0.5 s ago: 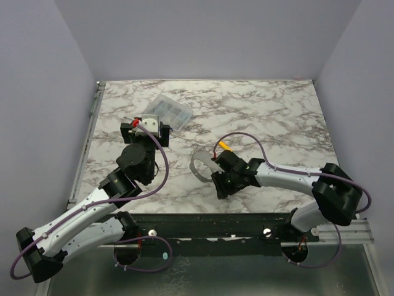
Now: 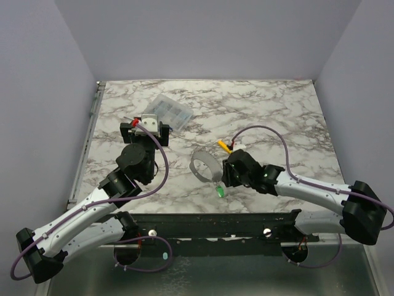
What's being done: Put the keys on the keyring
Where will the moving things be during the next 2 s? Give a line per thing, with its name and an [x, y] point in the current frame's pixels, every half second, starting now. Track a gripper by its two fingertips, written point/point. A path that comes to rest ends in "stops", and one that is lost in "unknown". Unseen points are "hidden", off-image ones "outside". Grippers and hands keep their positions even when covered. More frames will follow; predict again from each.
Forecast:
robot's left gripper: [136, 120]/[160, 122] [137, 120]/[161, 122] [137, 120]/[162, 122] [139, 120]/[163, 122] [144, 121]/[169, 125]
robot's right gripper: [222, 178]/[229, 177] [211, 189]/[215, 188] [210, 160]/[227, 156] [218, 149]/[236, 146] [215, 140]/[234, 136]

